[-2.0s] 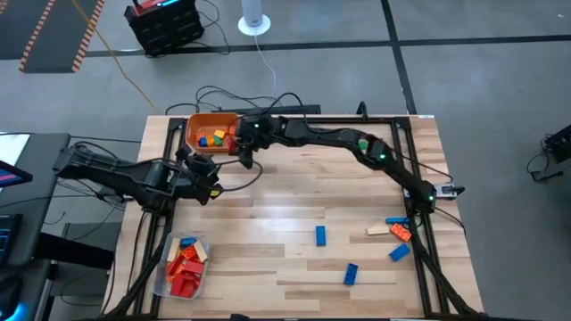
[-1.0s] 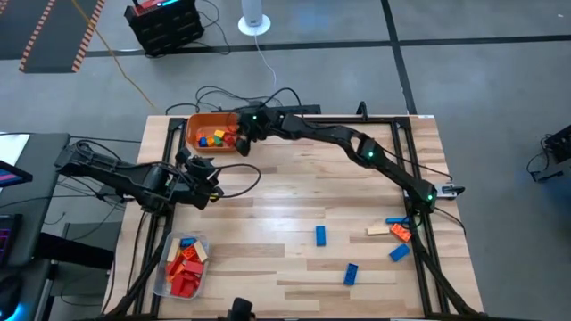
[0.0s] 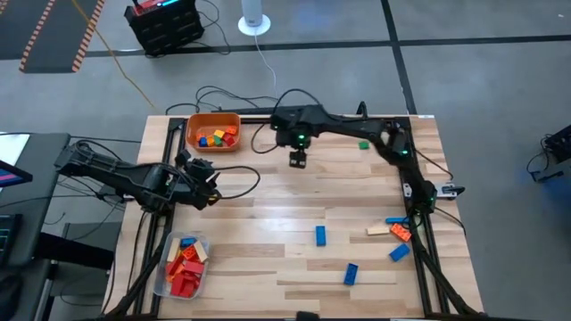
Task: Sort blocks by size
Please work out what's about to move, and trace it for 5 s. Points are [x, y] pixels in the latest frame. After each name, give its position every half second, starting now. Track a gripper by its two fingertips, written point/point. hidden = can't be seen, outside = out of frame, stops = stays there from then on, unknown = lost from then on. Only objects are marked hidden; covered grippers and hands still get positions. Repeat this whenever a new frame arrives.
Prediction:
small green block: [363, 144] [363, 144] [363, 144] hidden hidden hidden hidden hidden [226, 133] [230, 134] [232, 139]
robot's right gripper: [297, 158]/[299, 145] [335, 161]/[335, 147] [355, 148]/[357, 136] [361, 152]/[362, 139] [365, 151]/[365, 144] [350, 155]/[350, 148] [287, 155]/[288, 147] [243, 141]/[245, 134] [222, 131]/[225, 124] [225, 135]/[230, 125] [266, 192]/[263, 182]

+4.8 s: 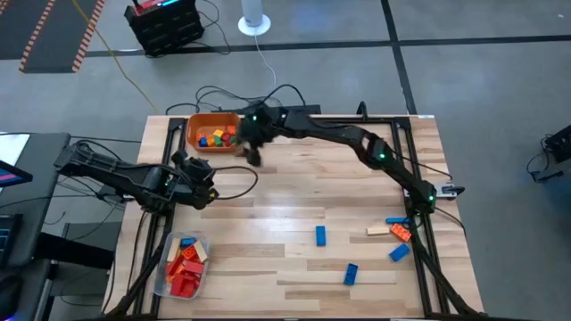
plain wooden block: [377, 230] [377, 230] [377, 230] [377, 230] [377, 230] [377, 230] [377, 230] hidden hidden hidden [311, 217]
robot's left gripper: [210, 161]/[217, 170] [219, 162]/[225, 172] [222, 172]/[226, 183] [219, 186]/[221, 197] [212, 185]/[214, 196] [212, 185]/[214, 196] [212, 185]/[214, 196] [212, 186]/[214, 198] [212, 187]/[214, 199] [213, 189]/[213, 200] [223, 198]/[222, 210]
robot's right gripper: [235, 157]/[235, 145] [294, 222]/[291, 213] [302, 238]/[301, 228] [306, 241]/[307, 231] [303, 224]/[304, 215] [327, 204]/[329, 198] [359, 228]/[363, 220] [372, 234]/[374, 220] [377, 236]/[379, 225] [359, 235]/[361, 229] [302, 217]/[304, 210]

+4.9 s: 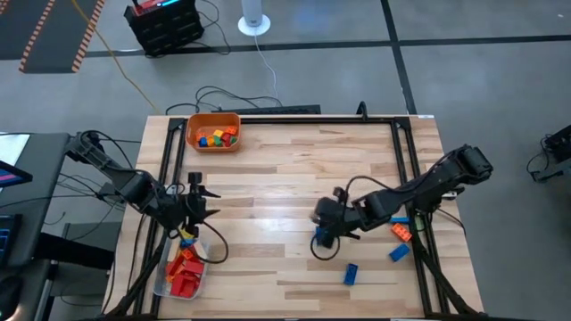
plain wooden block: [318, 218] [286, 216] [255, 215] [241, 215] [241, 215] hidden [198, 249] stops
robot's left gripper: [222, 197]/[221, 209] [230, 202]/[231, 214] [238, 203]/[238, 217] [246, 208]/[245, 221] [225, 223]/[225, 229] [173, 245]/[172, 252] [172, 245]/[170, 258] [188, 212]/[188, 224] [198, 204]/[199, 216] stops
robot's right gripper: [313, 220]/[316, 213] [263, 210]/[265, 201] [233, 218]/[234, 208] [232, 219]/[232, 209] [242, 235]/[242, 217] [254, 231]/[256, 215] [266, 235]/[268, 220] [277, 243]/[281, 228] [306, 233]/[317, 226] [317, 241]/[329, 235] [314, 239]/[326, 233]

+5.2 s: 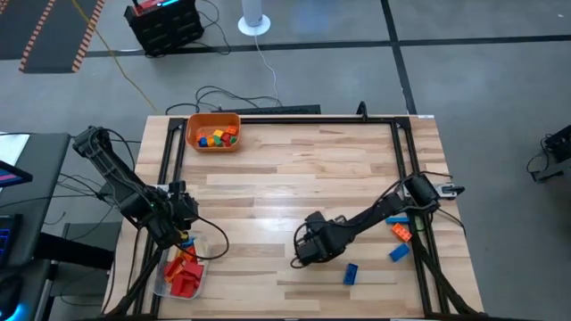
blue rectangular block: hidden hidden [255, 237] [246, 231] [244, 231] [243, 233] hidden hidden [190, 242] hidden hidden
robot's left gripper: [199, 205]/[200, 217] [199, 206]/[200, 218] [217, 227]/[212, 239] [230, 233]/[224, 244] [247, 230]/[242, 240] [249, 231]/[243, 240] [237, 233]/[235, 237] [177, 245]/[175, 250] [179, 240]/[175, 252] [214, 220]/[211, 234] [216, 216]/[214, 229]
robot's right gripper: [313, 234]/[324, 227] [308, 235]/[314, 229] [256, 243]/[259, 234] [241, 236]/[242, 226] [242, 237]/[242, 228] [241, 238]/[242, 229] [245, 240]/[245, 228] [250, 238]/[251, 226] [251, 239]/[253, 227] [302, 242]/[309, 232] [373, 227]/[378, 216]

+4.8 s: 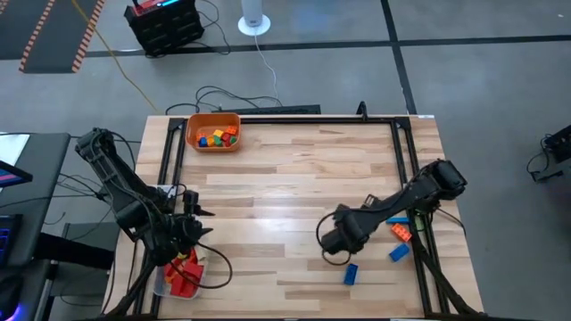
long blue block: [397, 220] [398, 220] [398, 220] [398, 220] [391, 221] [385, 222] [384, 223] [384, 225] hidden [257, 209] [240, 215]
orange studded brick: [401, 232] [402, 234] [404, 236] [405, 239] [404, 241] stops
robot's left gripper: [216, 216]/[214, 229] [215, 216]/[213, 229] [215, 215]/[213, 229] [215, 215]/[213, 228] [214, 215]/[212, 228] [213, 216]/[211, 230] [213, 217]/[211, 230] [212, 216]/[210, 229] [218, 213]/[217, 226] [235, 209]/[235, 223] [244, 213]/[242, 227]
robot's right gripper: [361, 225]/[367, 214] [384, 229]/[388, 218] [393, 228]/[398, 218] [395, 223]/[397, 219] [393, 223]/[394, 220] [374, 221]/[377, 215] [378, 228]/[386, 215] [376, 223]/[378, 219] [287, 212]/[289, 208] [250, 215]/[250, 210] [233, 215]/[234, 210]

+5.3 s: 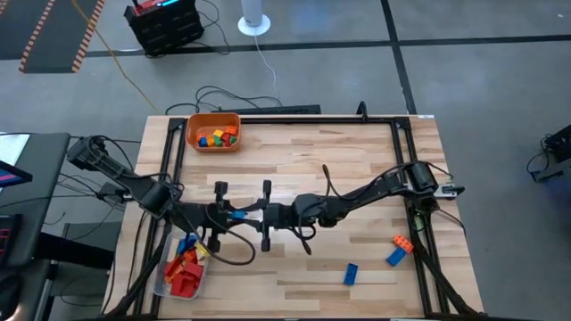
long blue block: [239, 215] [198, 231] [188, 241] [180, 250] [180, 250] [180, 250] [180, 251] [180, 251] [180, 251] hidden [178, 251]
dark blue brick: [351, 274] [351, 274] [351, 274] [351, 274] hidden hidden hidden hidden hidden [270, 234] [246, 226]
robot's left gripper: [249, 215]/[248, 221] [201, 239]/[200, 241] [175, 250]/[174, 257] [174, 235]/[172, 250] [201, 212]/[200, 227] [202, 211]/[200, 227] [202, 212]/[200, 228] [202, 212]/[200, 228] [209, 215]/[203, 229] [222, 234]/[215, 247] [239, 220]/[236, 236]
robot's right gripper: [233, 217]/[234, 210] [248, 231]/[249, 213] [259, 230]/[263, 214] [310, 250]/[316, 236] [342, 268]/[356, 262] [347, 279]/[362, 277] [346, 271]/[361, 268] [348, 267]/[360, 264] [327, 255]/[331, 251] [262, 234]/[264, 228] [241, 232]/[241, 225]

